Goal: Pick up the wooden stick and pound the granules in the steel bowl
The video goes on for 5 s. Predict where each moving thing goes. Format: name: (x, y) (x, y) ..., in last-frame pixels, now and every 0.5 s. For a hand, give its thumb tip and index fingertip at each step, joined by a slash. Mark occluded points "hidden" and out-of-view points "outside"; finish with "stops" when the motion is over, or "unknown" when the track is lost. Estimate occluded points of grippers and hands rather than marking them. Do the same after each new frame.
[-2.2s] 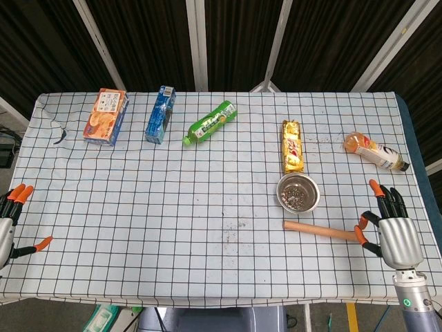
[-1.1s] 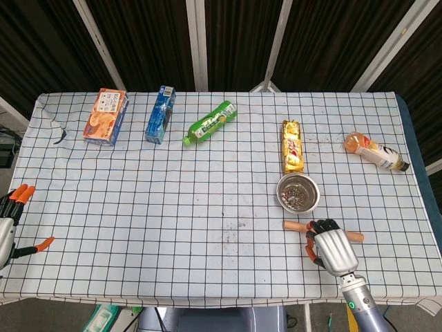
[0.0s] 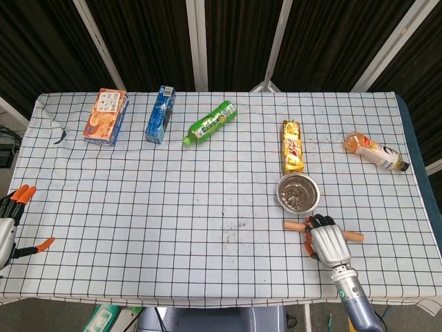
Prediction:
right robot hand: (306, 242)/(307, 223) (302, 246)/(303, 228) (299, 249)/(299, 231) (300, 248)/(299, 223) (304, 250)/(302, 218) (308, 252)/(302, 216) (307, 251)/(299, 222) (302, 247)/(296, 226) (294, 246)/(289, 229) (293, 244)/(288, 227) (291, 241)/(288, 228)

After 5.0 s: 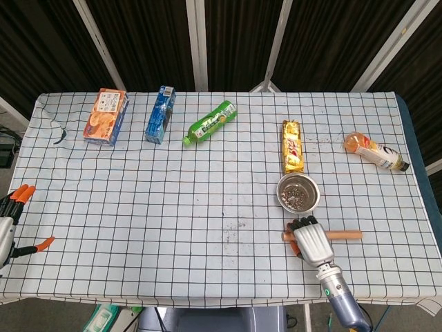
wooden stick: (322, 236) (322, 237) (325, 239) (323, 234) (329, 212) (333, 189) (321, 178) (307, 173) (307, 176) (306, 180) (306, 180)
right robot hand: (291, 241)/(288, 228) (291, 241)/(288, 229) (294, 240)/(291, 228) (300, 232)/(299, 219) (318, 207)/(321, 193) (334, 182)/(340, 169) (329, 172)/(335, 159) (321, 166)/(323, 155) (319, 170)/(320, 159) (316, 174)/(319, 164) (316, 174)/(319, 164)

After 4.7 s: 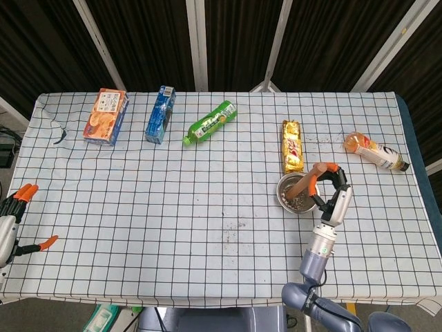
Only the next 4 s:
wooden stick: (305, 182) (307, 178) (307, 181) (305, 184) (315, 177) (335, 194) (343, 225) (332, 239) (324, 231)
right robot hand: (315, 176)/(318, 165) (317, 173)/(320, 162) (315, 176)/(318, 165) (312, 179)/(315, 168) (322, 175)/(323, 163) (330, 194)/(331, 180) (320, 227)/(319, 214) (307, 249)/(301, 234) (319, 252)/(309, 222)

